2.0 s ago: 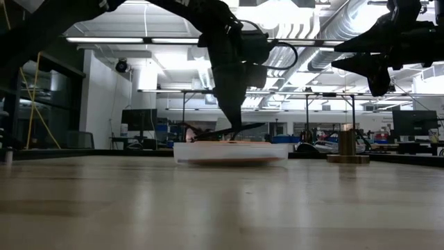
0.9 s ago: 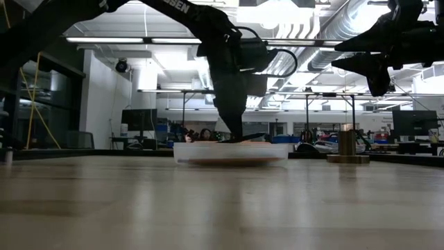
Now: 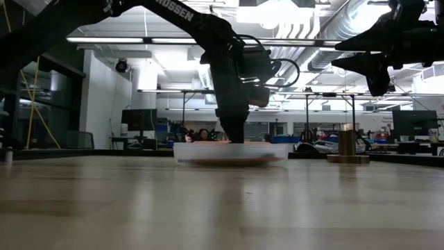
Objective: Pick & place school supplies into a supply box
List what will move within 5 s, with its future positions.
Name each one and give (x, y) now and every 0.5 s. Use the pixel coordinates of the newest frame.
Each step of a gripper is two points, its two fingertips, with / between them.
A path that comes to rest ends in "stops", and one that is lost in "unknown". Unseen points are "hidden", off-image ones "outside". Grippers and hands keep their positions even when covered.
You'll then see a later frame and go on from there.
robot's left gripper: (239, 150)/(240, 150) (237, 141)/(238, 140) (237, 95)/(240, 92) (209, 68)/(216, 62) (209, 50)/(219, 40) (199, 26)/(216, 11) (157, 28)/(180, 17) (68, 50)/(89, 50) outside outside outside

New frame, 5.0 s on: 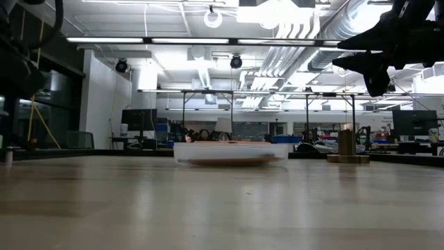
pink utility knife: hidden hidden hidden hidden hidden hidden hidden (21, 108) (73, 54) (169, 29) (242, 24)
robot's left gripper: outside outside outside outside outside outside outside outside (63, 63)/(67, 59) (183, 31)/(186, 27) (249, 22)/(251, 19)

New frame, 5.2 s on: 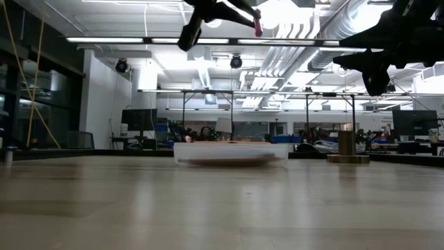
pink utility knife: (257, 23) (259, 26) (261, 28) (261, 27) (252, 39) (230, 30) (225, 41) (231, 76) (229, 109) (222, 128) (220, 136)
robot's left gripper: (256, 22)/(259, 18) (260, 28)/(262, 24) (260, 27)/(262, 24) (261, 24)/(263, 21) (253, 36)/(255, 33) (228, 23)/(229, 22) (224, 36)/(225, 35) (235, 73)/(236, 72) (233, 109)/(234, 109) (225, 125)/(226, 125) (221, 138)/(221, 138)
robot's right gripper: (337, 45)/(334, 58) (337, 45)/(334, 58) (337, 45)/(334, 58) (337, 45)/(334, 58) (335, 48)/(332, 60) (333, 52)/(332, 64) (333, 53)/(332, 64) (333, 54)/(332, 66) (332, 57)/(331, 68) stops

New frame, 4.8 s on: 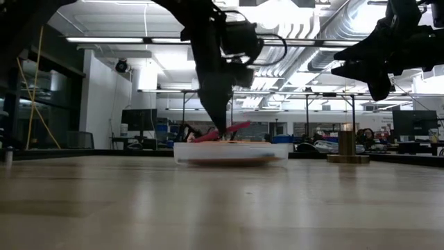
pink utility knife: (220, 133) (221, 141) (222, 148) (222, 151) stops
robot's left gripper: (223, 130)/(223, 130) (217, 149)/(217, 149) (219, 150)/(219, 151) (216, 136)/(216, 137) (215, 93)/(217, 93) (193, 56)/(196, 53) (182, 31)/(184, 23) (150, 33)/(151, 21) (125, 45)/(124, 31) (128, 58)/(125, 43) (124, 49)/(116, 32)
robot's right gripper: (332, 59)/(331, 70) (332, 59)/(331, 70) (332, 59)/(331, 70) (332, 59)/(331, 70) (333, 58)/(332, 69) (335, 55)/(333, 67) (341, 49)/(336, 62) (341, 48)/(336, 61) (340, 40)/(334, 54) stops

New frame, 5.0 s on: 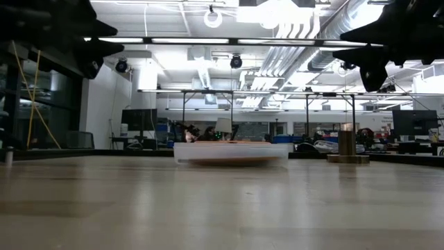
robot's left gripper: (124, 49)/(116, 32) (114, 47)/(105, 30) (97, 47)/(86, 30) (94, 69)/(81, 54) (91, 75)/(77, 60) (94, 75)/(82, 61) stops
robot's right gripper: (338, 39)/(333, 52) (340, 37)/(334, 50) (340, 37)/(334, 50) (346, 30)/(338, 44) (356, 10)/(344, 24) (366, 17)/(355, 31) (365, 27)/(355, 41) stops

